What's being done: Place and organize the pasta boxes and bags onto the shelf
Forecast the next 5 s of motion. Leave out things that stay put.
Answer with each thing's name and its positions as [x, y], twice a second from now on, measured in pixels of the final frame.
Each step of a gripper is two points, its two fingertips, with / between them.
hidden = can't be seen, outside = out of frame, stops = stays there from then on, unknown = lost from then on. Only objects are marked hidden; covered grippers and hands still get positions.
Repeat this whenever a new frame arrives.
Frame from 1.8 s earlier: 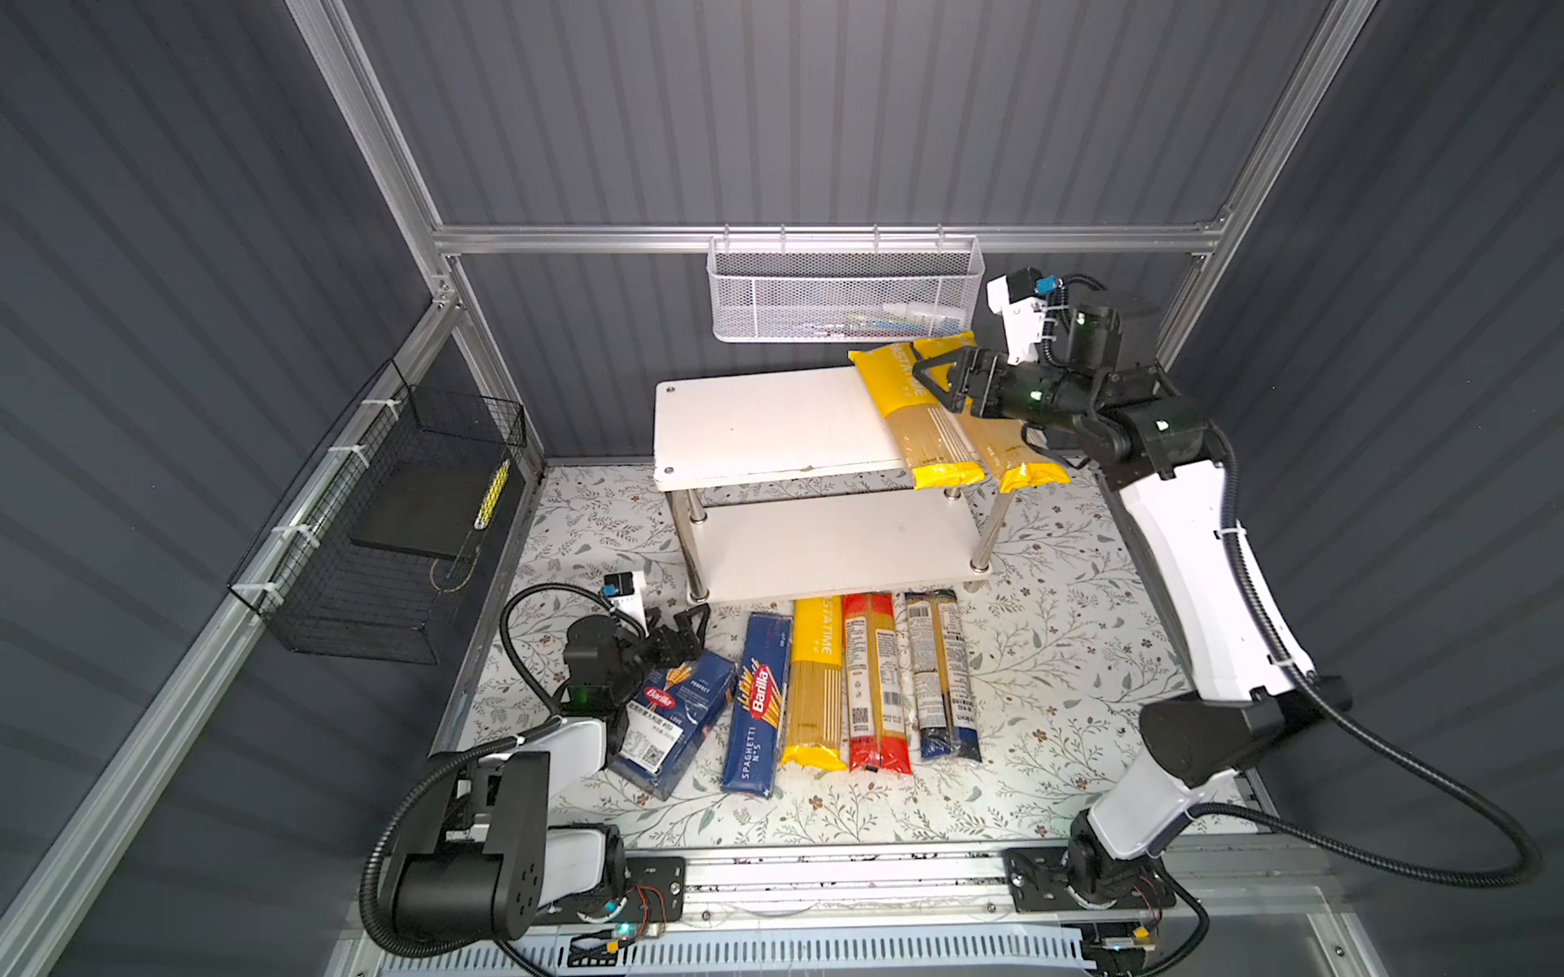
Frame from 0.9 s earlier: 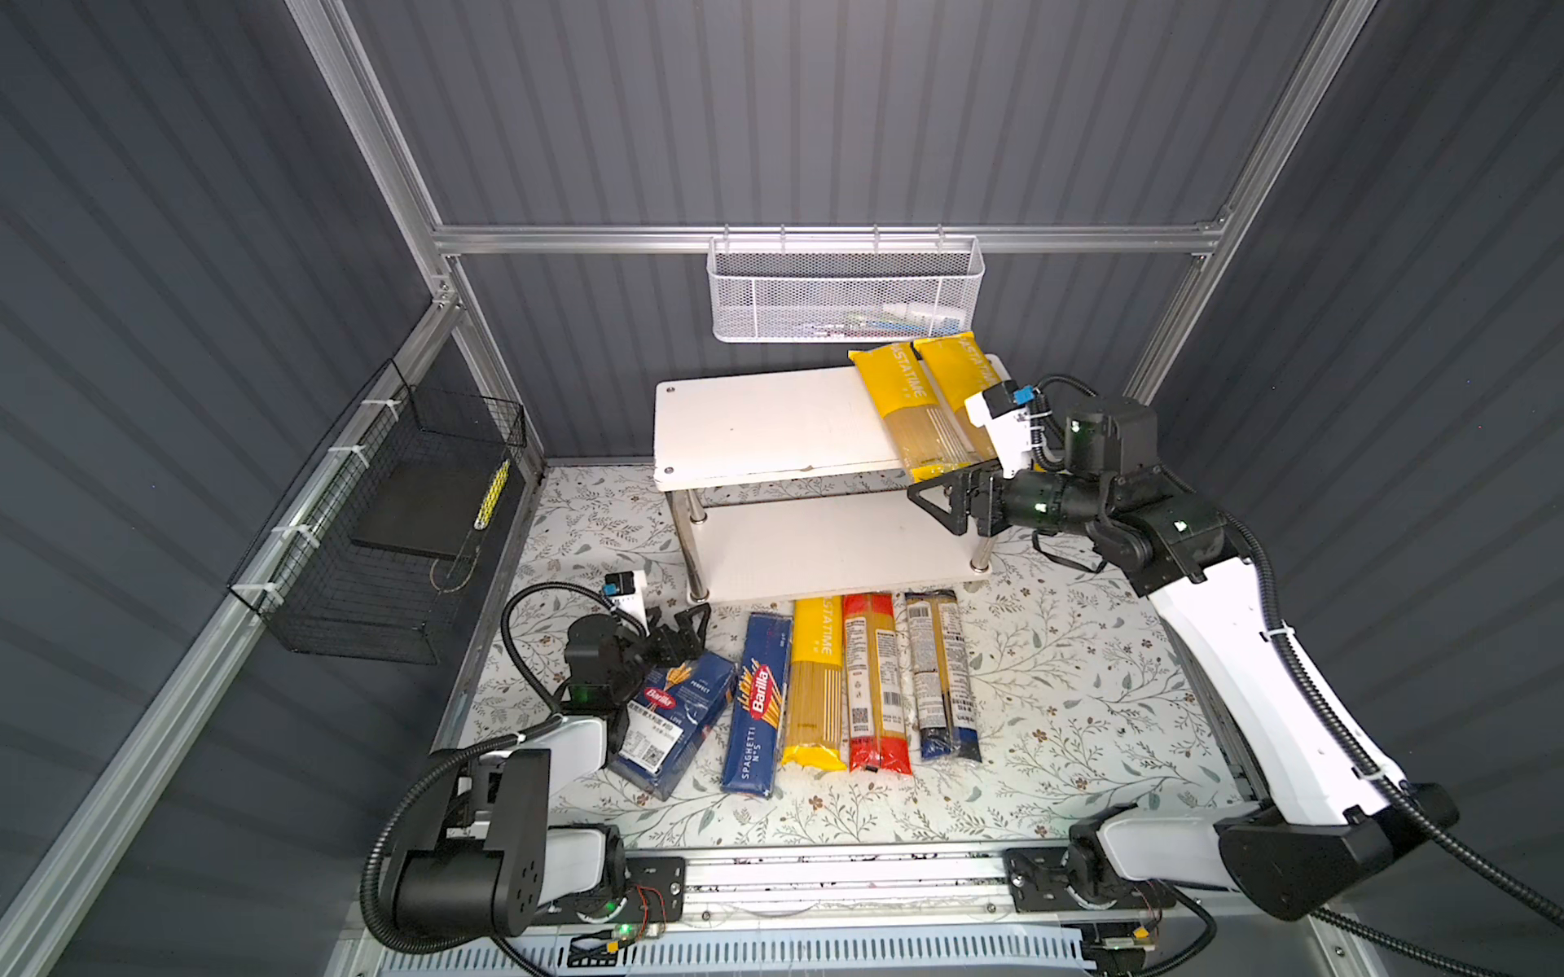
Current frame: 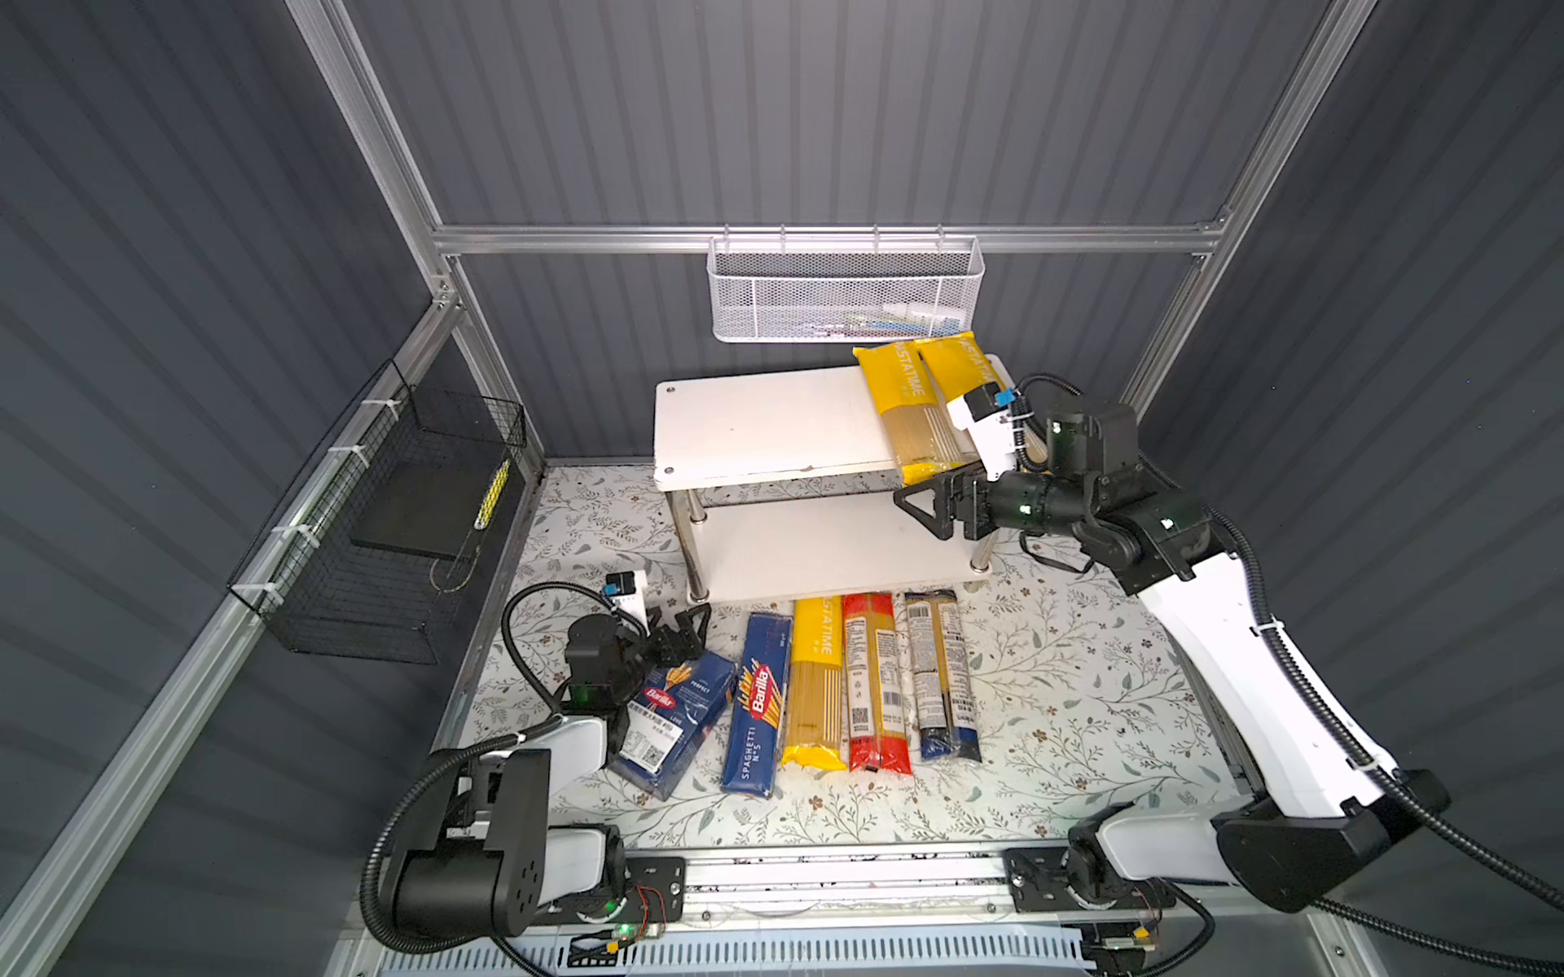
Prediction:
right gripper: [894, 498]/[938, 508] [911, 506]/[958, 515] [937, 583]/[977, 592] [948, 637]/[985, 645] [938, 667]/[973, 669] [924, 677]/[963, 677] stops

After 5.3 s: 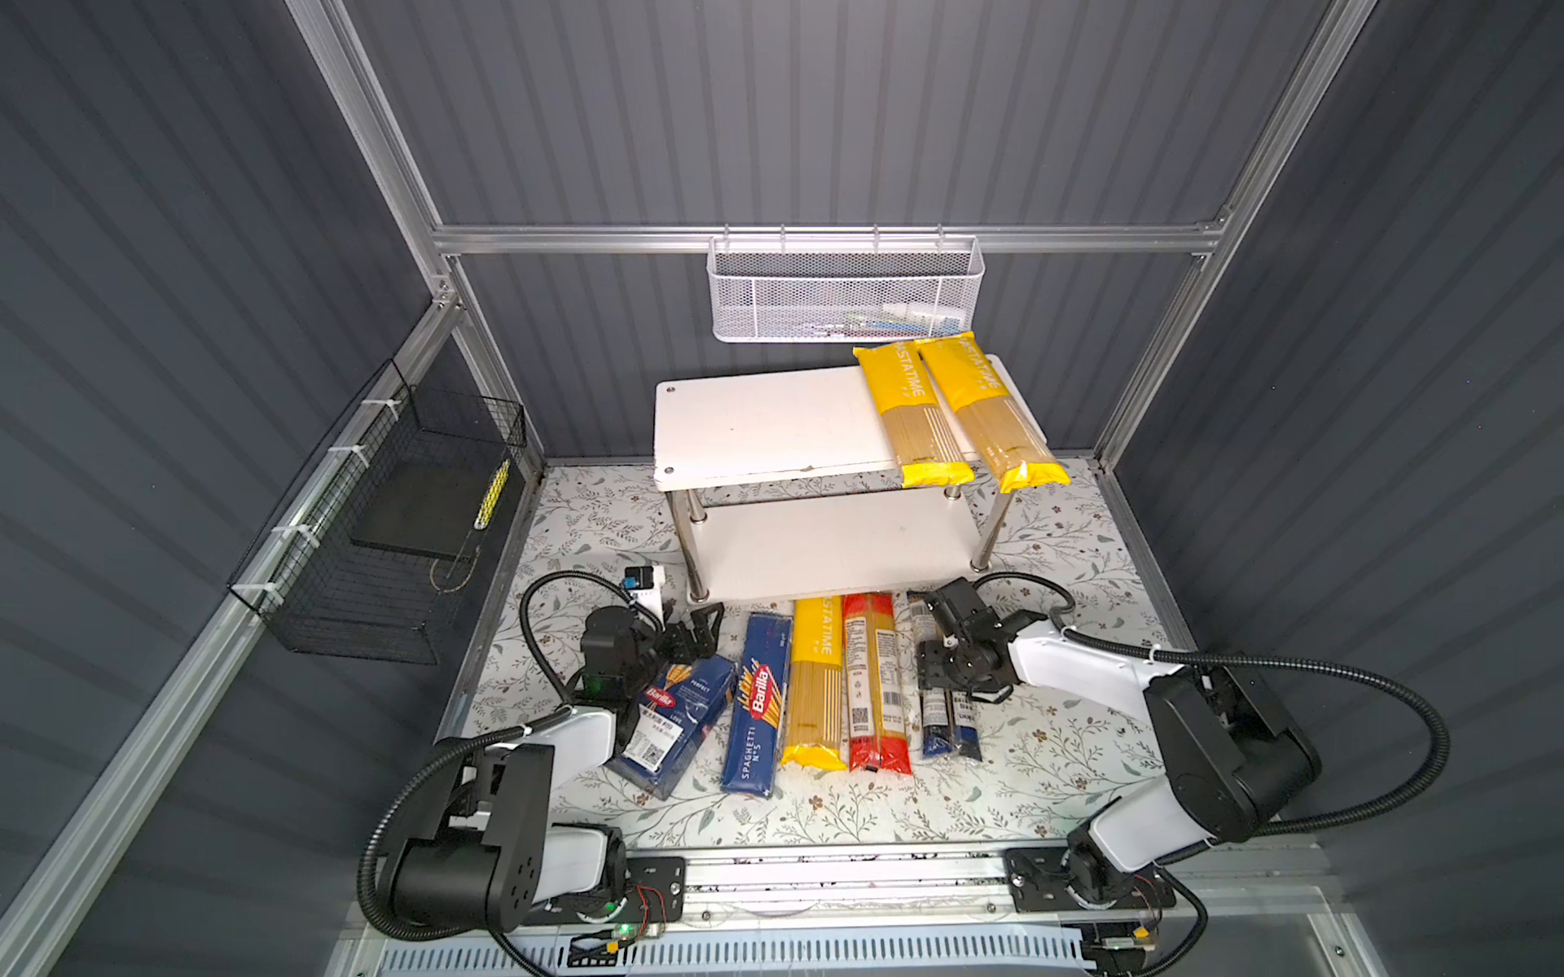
clear and dark blue spaghetti bag: [943, 674] [943, 674] [941, 675] [942, 680] [943, 681] [936, 665] [913, 655] [881, 642] [858, 614] [845, 580] [836, 528]
right gripper: [919, 669]/[953, 669] [921, 669]/[952, 669] [923, 671]/[951, 670] [929, 677]/[952, 674] [932, 676]/[955, 674] [924, 662]/[949, 662] [901, 656]/[926, 655] [872, 645]/[897, 643] [852, 619]/[876, 616] [839, 585]/[864, 583] [828, 534]/[854, 531]

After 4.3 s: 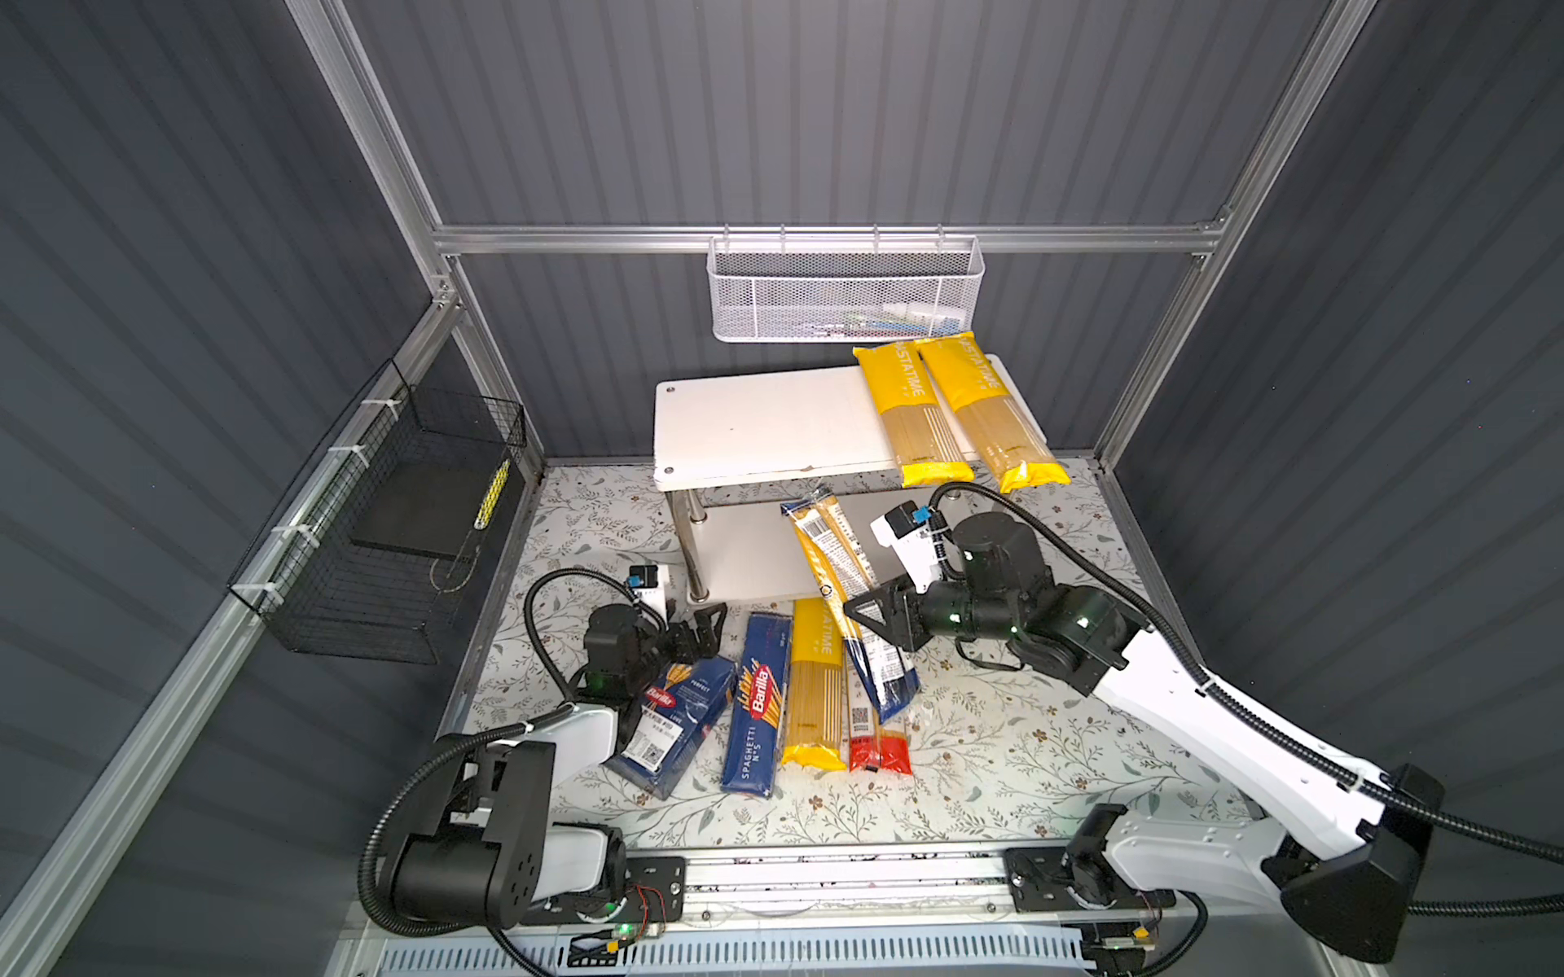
clear and dark blue spaghetti bag: [848, 601] [839, 549] [831, 496] [825, 448] [832, 416] [843, 397] [847, 394] [845, 412] stops
right gripper: [843, 606]/[868, 603] [833, 554]/[858, 552] [822, 503]/[848, 500] [815, 456]/[842, 453] [822, 426]/[849, 424] [831, 405]/[856, 402] [834, 393]/[861, 392] [831, 395]/[867, 398] [846, 402]/[889, 411] [848, 498]/[894, 506] [836, 518]/[882, 525]

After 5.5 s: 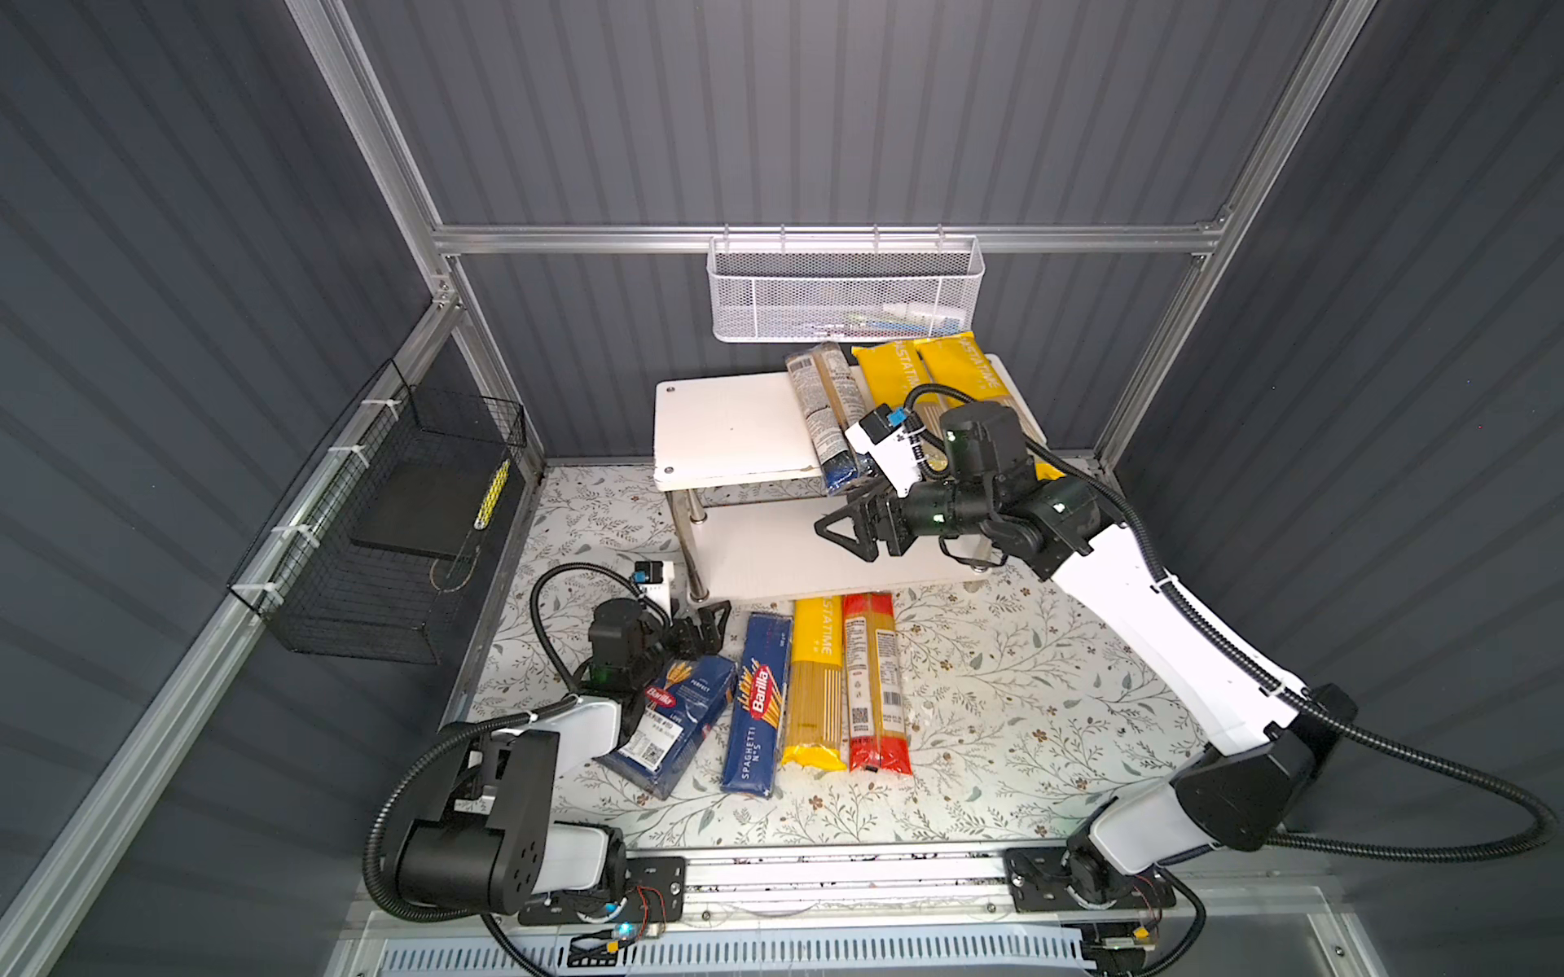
right gripper: [814, 525]/[860, 530] [792, 518]/[838, 520] [811, 576]/[855, 581] [848, 620]/[889, 625] [872, 650]/[910, 654] [886, 678]/[923, 679] [885, 691]/[923, 691] [870, 691]/[911, 691] [858, 687]/[900, 686] [852, 689]/[895, 687] [844, 691]/[890, 689]

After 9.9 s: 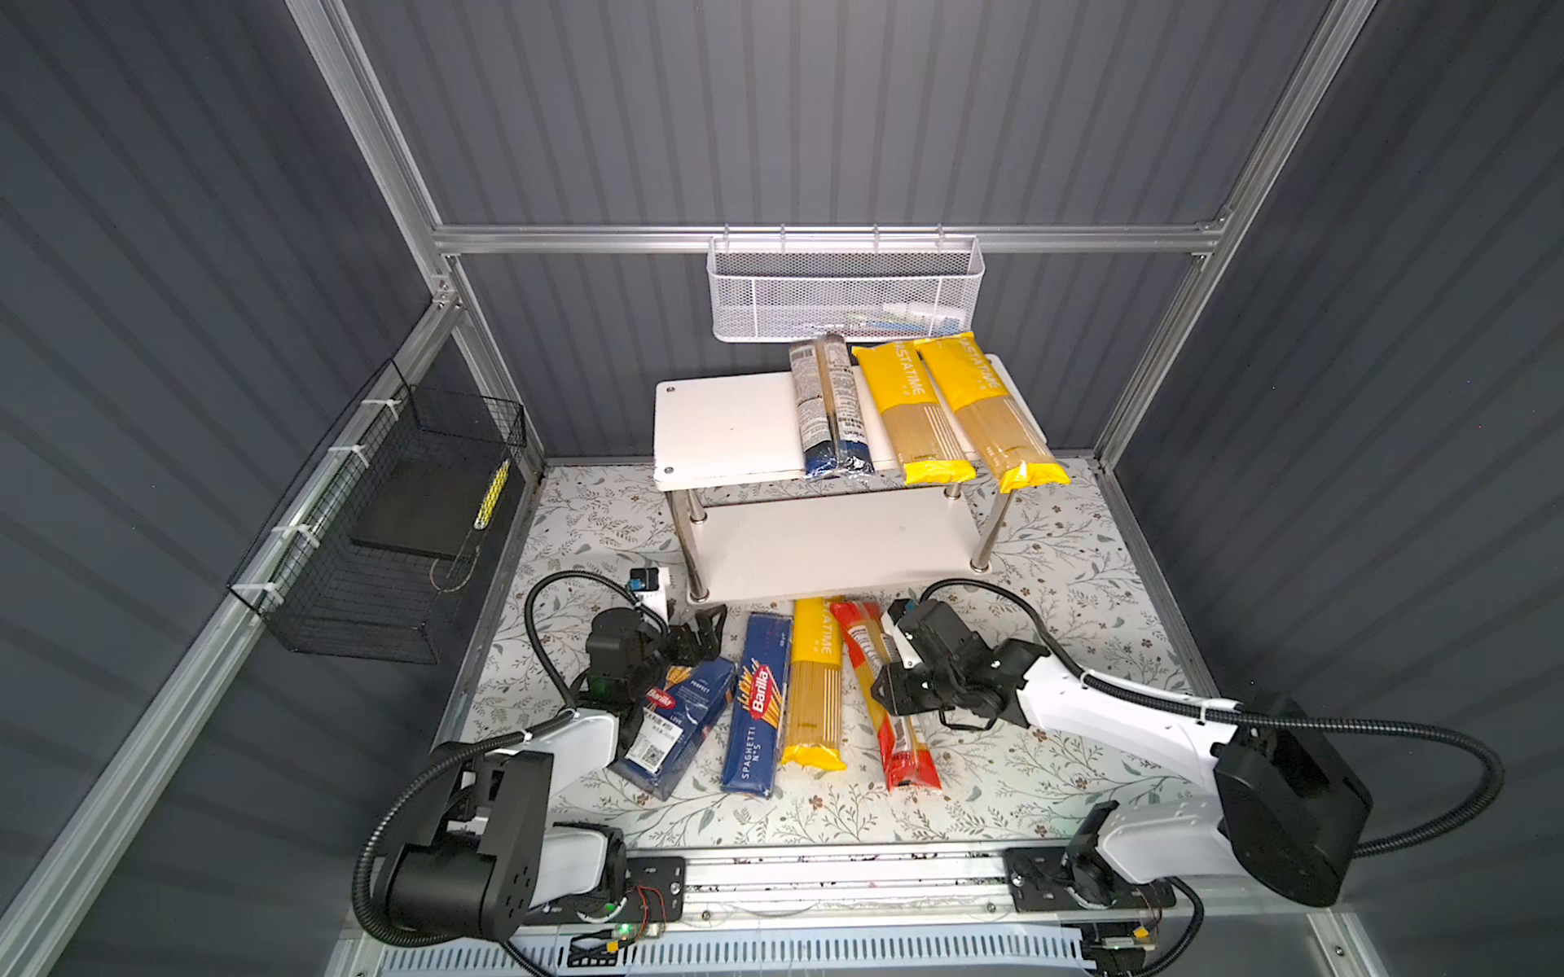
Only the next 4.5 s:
red spaghetti bag: [885, 694] [864, 672] [843, 650] [816, 640] [789, 630] [770, 591] [758, 540] [726, 488] [731, 457] [735, 416]
right gripper: [872, 691]/[897, 686] [852, 670]/[877, 666] [831, 650]/[858, 645] [805, 641]/[832, 635] [779, 633]/[806, 625] [762, 596]/[789, 589] [750, 545]/[777, 537] [719, 496]/[745, 488] [723, 462]/[750, 457] [723, 423]/[752, 420]

